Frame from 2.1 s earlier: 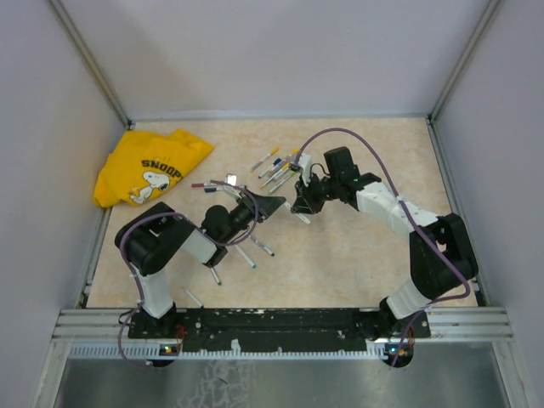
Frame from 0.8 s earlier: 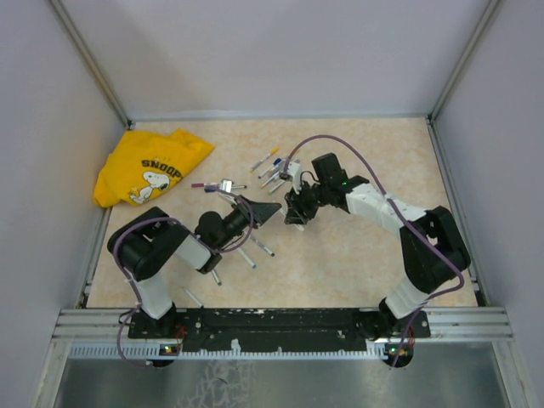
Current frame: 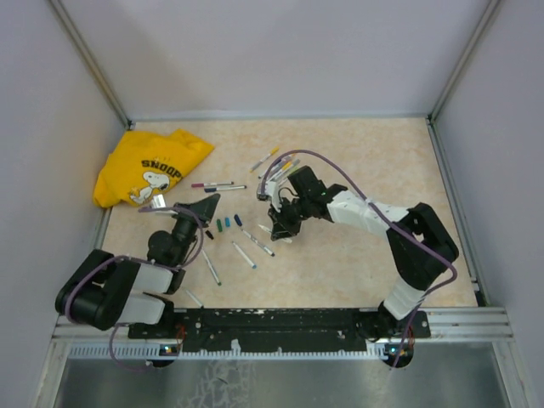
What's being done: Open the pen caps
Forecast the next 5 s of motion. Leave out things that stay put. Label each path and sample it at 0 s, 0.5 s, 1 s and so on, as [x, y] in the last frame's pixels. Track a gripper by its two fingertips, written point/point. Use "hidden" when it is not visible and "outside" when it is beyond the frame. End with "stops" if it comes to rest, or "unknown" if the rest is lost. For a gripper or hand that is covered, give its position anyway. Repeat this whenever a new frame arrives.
robot's left gripper: [217, 194]/[217, 194] [211, 197]/[211, 197] [211, 213]/[211, 213] [212, 214]/[212, 214] [212, 216]/[212, 216] [213, 216]/[213, 216] [217, 218]/[217, 218] [224, 221]/[224, 221] [243, 230]/[243, 230] [254, 227]/[254, 227] [260, 223]/[260, 223]
robot's right gripper: [272, 237]/[273, 235] [281, 233]/[282, 231] [280, 228]/[282, 227] [280, 230]/[281, 229] [279, 229]/[280, 227] [275, 230]/[278, 228] [275, 233]/[281, 226] [275, 227]/[282, 216] [284, 216]/[291, 205] stops

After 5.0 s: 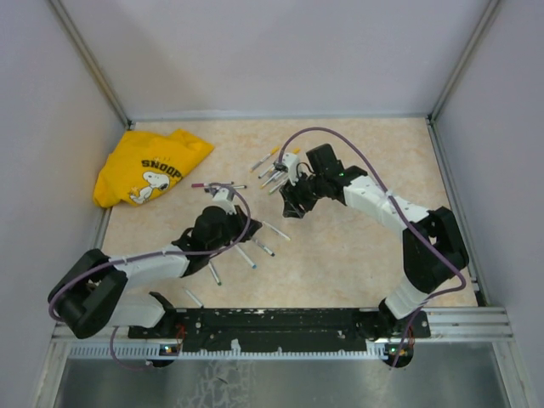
robot's left gripper: [259, 223]/[259, 223] [262, 214]/[262, 214] [255, 209]/[255, 209] [249, 215]/[250, 214] [245, 216]/[253, 213] [242, 207]/[254, 202] [232, 201]/[253, 202] [236, 187]/[261, 196] [252, 177]/[276, 192] [266, 183]/[286, 201] [259, 184]/[280, 202]
robot's right gripper: [285, 214]/[291, 204] [285, 214]/[292, 203] [285, 212]/[292, 202] [287, 209]/[294, 199] [287, 209]/[294, 198] [287, 208]/[294, 198] [287, 208]/[294, 197] [298, 195]/[306, 183] [318, 191]/[330, 176] [322, 203]/[334, 187] [321, 201]/[334, 186]

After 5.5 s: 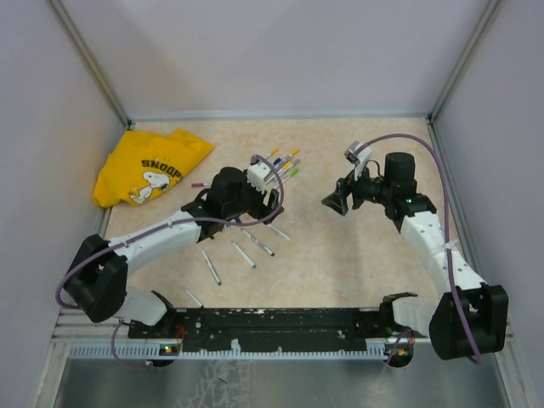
robot's left gripper: [267, 195]/[283, 209] [275, 198]/[289, 211] [276, 198]/[289, 212] [274, 197]/[288, 212] [275, 193]/[289, 208] [274, 194]/[288, 208] [274, 190]/[288, 204] [274, 187]/[288, 202] [275, 188]/[288, 202] [276, 187]/[289, 202] [284, 177]/[294, 188]

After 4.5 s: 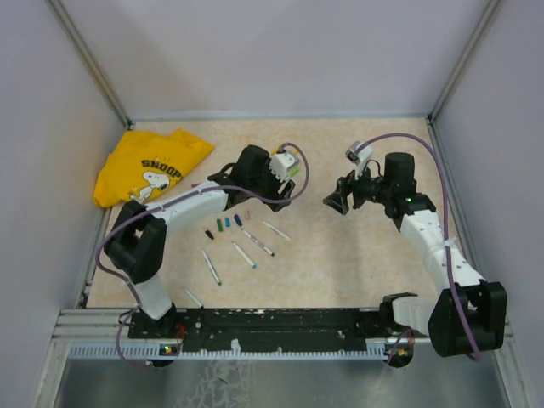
white pen with light green tip: [282, 183] hidden [282, 183] [283, 186] [284, 188] [284, 197] [282, 216] [284, 215] [283, 214] stops
light green pen cap: [294, 172] [294, 172] [294, 172] [296, 175] [297, 178] [298, 186] [297, 206] stops
robot's left gripper: [276, 188]/[289, 202] [284, 178]/[294, 188] [276, 179]/[283, 186] [275, 185]/[281, 191] [276, 189]/[278, 192] [277, 205]/[278, 206] [275, 220]/[277, 222] [279, 212]/[283, 217] [282, 210]/[287, 214] [283, 209]/[288, 214] [282, 210]/[282, 210]

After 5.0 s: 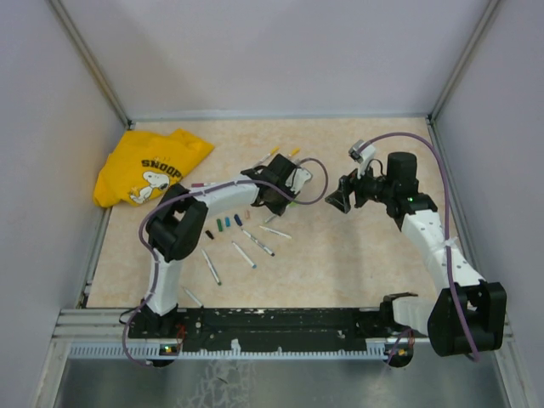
white pen with light green tip: [279, 213] [271, 221] [266, 226] [267, 229] [267, 232] [271, 233] [276, 228] [278, 221] [277, 221] [287, 219] [288, 223]
light green pen cap: [293, 203] [282, 206] [273, 208] [268, 209] [264, 212] [268, 215] [273, 209] [272, 203] [271, 202] [278, 201] [279, 207]
robot's left gripper: [281, 210]/[281, 210] [275, 206]/[275, 206] [267, 224]/[267, 224] [266, 226]/[266, 226] [268, 231]/[268, 231] [271, 230]/[271, 230] [279, 225]/[279, 225] [279, 219]/[279, 219] [276, 219]/[281, 222] [243, 210]/[253, 227] [249, 214]/[253, 233]
robot's right gripper: [326, 198]/[341, 185] [322, 198]/[335, 185] [308, 212]/[315, 198] [299, 222]/[305, 206] [290, 234]/[293, 218] [285, 231]/[290, 216] [279, 233]/[285, 219] [274, 236]/[278, 228] [274, 231]/[275, 230] [286, 227]/[286, 226] [288, 235]/[288, 234]

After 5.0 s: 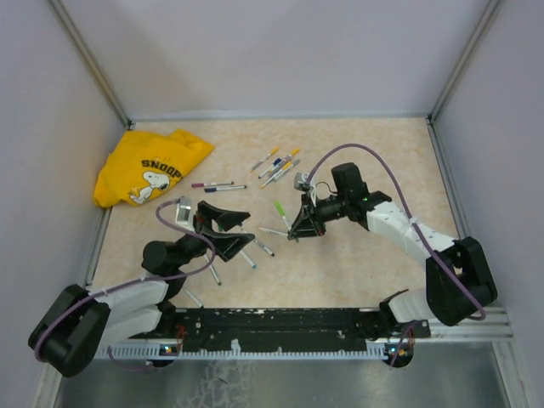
white pen with light green tip: [288, 224] [288, 225] [287, 227] [287, 229] [286, 230] [284, 230] [280, 228] [293, 213] [295, 217] [293, 220] [292, 223]
light green pen cap: [279, 207] [278, 209] [278, 211] [277, 213] [277, 215] [259, 201] [227, 175] [225, 210] [226, 220] [227, 221] [230, 222]
robot's left gripper: [249, 214]/[253, 233] [251, 213]/[254, 231] [256, 214]/[259, 233] [264, 204]/[269, 221] [278, 210]/[280, 217] [276, 209]/[276, 209] [225, 165]/[225, 165] [223, 202]/[223, 202] [226, 211]/[226, 211] [227, 212]/[227, 212] [229, 214]/[229, 214]
robot's right gripper: [288, 235]/[288, 234] [288, 237]/[287, 236] [287, 238]/[287, 237] [286, 240]/[286, 239] [285, 242]/[285, 241] [283, 242]/[283, 240] [280, 241]/[280, 240] [299, 218]/[300, 217] [300, 228]/[301, 227] [298, 230]/[298, 228] [297, 232]/[298, 231]

